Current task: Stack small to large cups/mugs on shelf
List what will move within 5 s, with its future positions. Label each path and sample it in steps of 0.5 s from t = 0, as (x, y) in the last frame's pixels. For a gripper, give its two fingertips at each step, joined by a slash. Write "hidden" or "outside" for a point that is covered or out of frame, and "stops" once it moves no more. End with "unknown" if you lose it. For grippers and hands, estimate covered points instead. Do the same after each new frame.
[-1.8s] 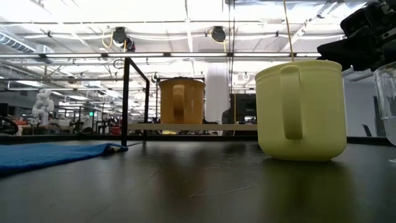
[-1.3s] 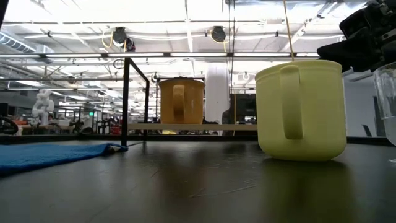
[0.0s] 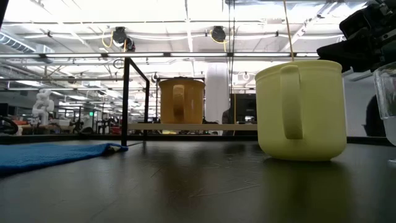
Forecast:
left gripper: outside outside outside outside (282, 2)/(282, 11) (282, 11)/(280, 33) (285, 22)/(283, 42) (289, 55)/(286, 69) (290, 74)/(287, 84) (290, 79)/(286, 88) (285, 89)/(283, 96)

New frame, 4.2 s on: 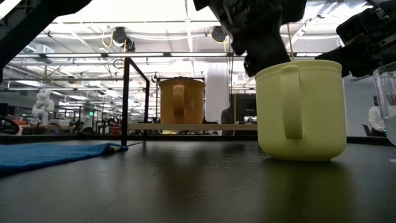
pale yellow-green mug: (301, 110) (301, 110) (299, 110) (299, 110) (299, 110) (298, 106) (295, 100) (284, 48) (259, 24) (240, 25) (222, 26)
left gripper: (290, 77)/(286, 86) (290, 81)/(286, 89) (283, 95)/(280, 100) (285, 94)/(283, 97) (285, 93)/(284, 96) (284, 91)/(282, 94) (281, 89)/(280, 91) (271, 46)/(270, 49) (247, 26)/(246, 28) (231, 27)/(230, 29) (215, 28)/(214, 30)

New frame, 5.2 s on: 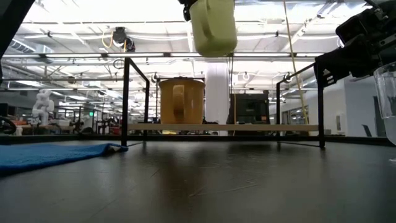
pale yellow-green mug: (213, 26) (194, 11) (183, 19) (197, 21) (215, 21) (232, 23) (238, 46) (233, 70) (231, 88) (232, 97) (232, 100)
left gripper: (207, 28)/(206, 30) (188, 14)/(187, 16) (177, 20)/(175, 22) (190, 20)/(189, 22) (207, 20)/(206, 22) (224, 21)/(223, 23) (230, 43)/(228, 45) (226, 66)/(225, 68) (224, 84)/(223, 86) (224, 93)/(223, 94) (224, 95)/(223, 97)

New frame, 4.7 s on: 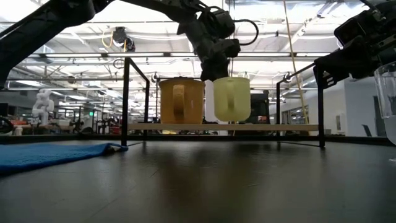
left gripper: (224, 94)/(223, 96) (224, 95)/(223, 97) (224, 96)/(223, 98) (225, 96)/(223, 98) (229, 95)/(226, 98) (231, 94)/(227, 97) (233, 91)/(225, 97) (235, 89)/(224, 97) (234, 88)/(225, 95) (234, 78)/(228, 84) (234, 68)/(231, 73)

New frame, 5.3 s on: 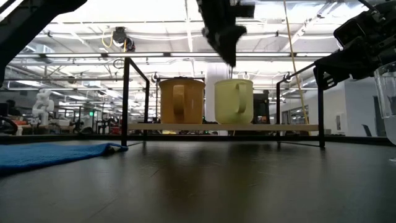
left gripper: (234, 61)/(233, 67) outside outside outside outside (114, 48)/(113, 51) (114, 48)/(113, 51) (114, 48)/(113, 51) (114, 48)/(113, 51) (114, 48)/(113, 51) (116, 51)/(114, 54)
right gripper: (314, 62)/(315, 64) (314, 63)/(315, 65) (314, 63)/(316, 66) (314, 60)/(316, 62) (314, 56)/(316, 58) (314, 51)/(316, 55) (358, 34)/(372, 45) outside outside outside (346, 9)/(371, 0)

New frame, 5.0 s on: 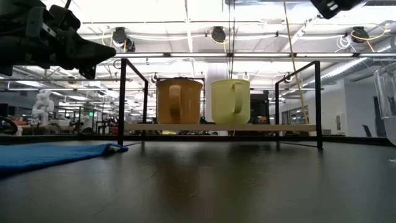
clear stemmed cup: (394, 108) (394, 108) (394, 108) (394, 108) (394, 108) (394, 108) (392, 108) (395, 80) (367, 25) (310, 4) (288, 18)
right gripper: (346, 9)/(371, 0) (347, 38)/(390, 6) (349, 66)/(395, 41) (362, 100)/(395, 87) (365, 97)/(395, 86) (369, 95)/(395, 86) (376, 92)/(394, 86) (383, 69)/(395, 63) outside outside (278, 20)/(285, 19)

